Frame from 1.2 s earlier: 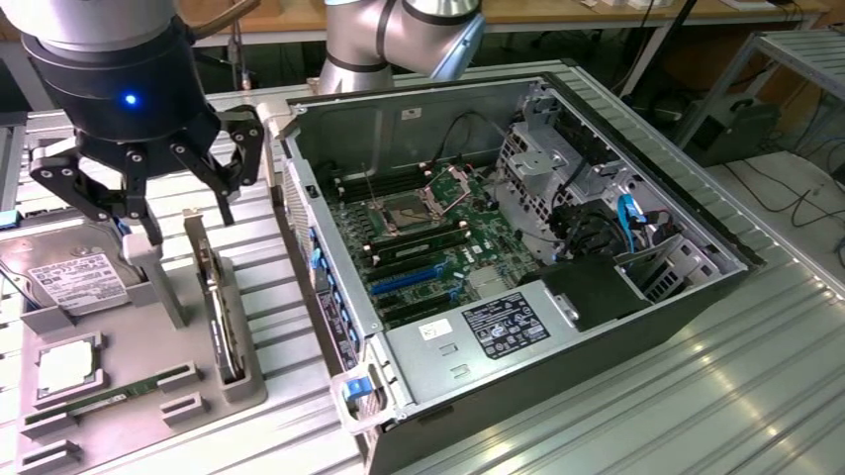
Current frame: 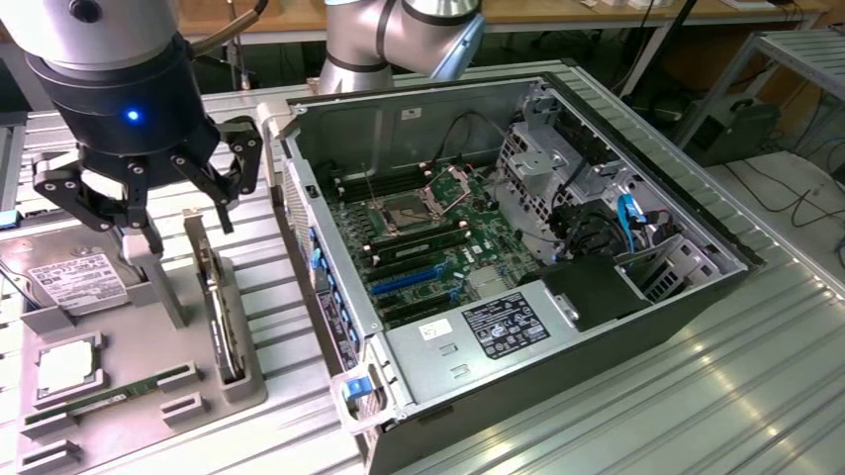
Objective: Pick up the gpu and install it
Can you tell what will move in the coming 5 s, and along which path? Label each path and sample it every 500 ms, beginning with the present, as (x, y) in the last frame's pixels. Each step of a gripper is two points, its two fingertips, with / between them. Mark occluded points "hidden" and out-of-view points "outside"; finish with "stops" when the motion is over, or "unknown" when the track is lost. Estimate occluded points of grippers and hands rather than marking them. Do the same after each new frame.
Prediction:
gripper: (224, 226)/(162, 244) (224, 227)/(162, 245) (221, 228)/(158, 246) (219, 231)/(156, 249) (220, 238)/(159, 256) (222, 244)/(161, 262) (224, 249)/(164, 268) (225, 253)/(166, 273) (226, 257)/(168, 277) (227, 262)/(170, 282) (229, 268)/(172, 287)

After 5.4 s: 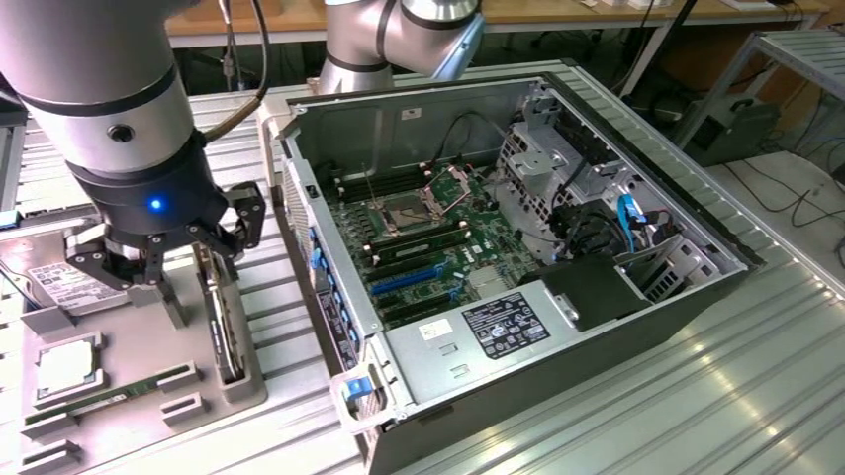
gripper: (230, 273)/(174, 293) (232, 278)/(176, 298) (233, 283)/(178, 303) (234, 288)/(180, 307) (236, 292)/(182, 310) (238, 295)/(184, 313) (239, 297)/(187, 315) (241, 300)/(189, 317) (243, 303)/(192, 320) stops

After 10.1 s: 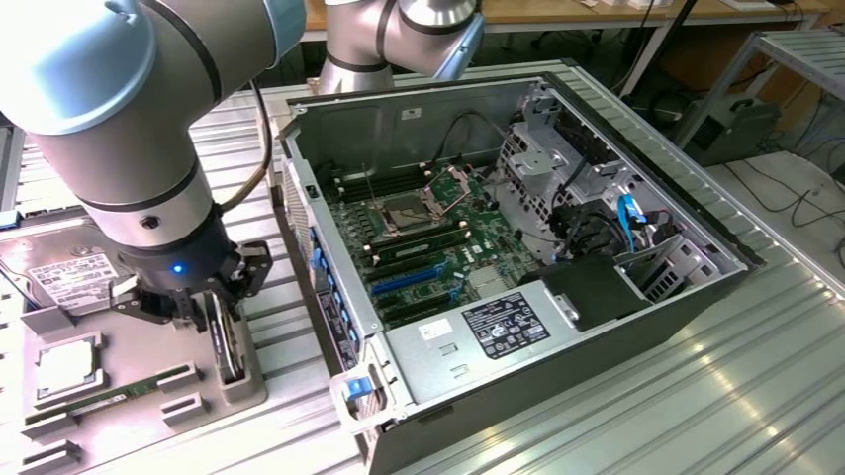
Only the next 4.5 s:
slim graphics card: (218, 313) (218, 313) (217, 310) (216, 306) (212, 295) (208, 284) (203, 273) (199, 262) (193, 249) (186, 235)
gripper: (235, 315)/(206, 324) (236, 315)/(208, 324) (232, 315)/(214, 321) (231, 310)/(213, 316) (229, 303)/(211, 308) (226, 293)/(207, 299) (223, 282)/(203, 288) (220, 271)/(200, 277) (217, 256)/(196, 262) (209, 245)/(186, 250)

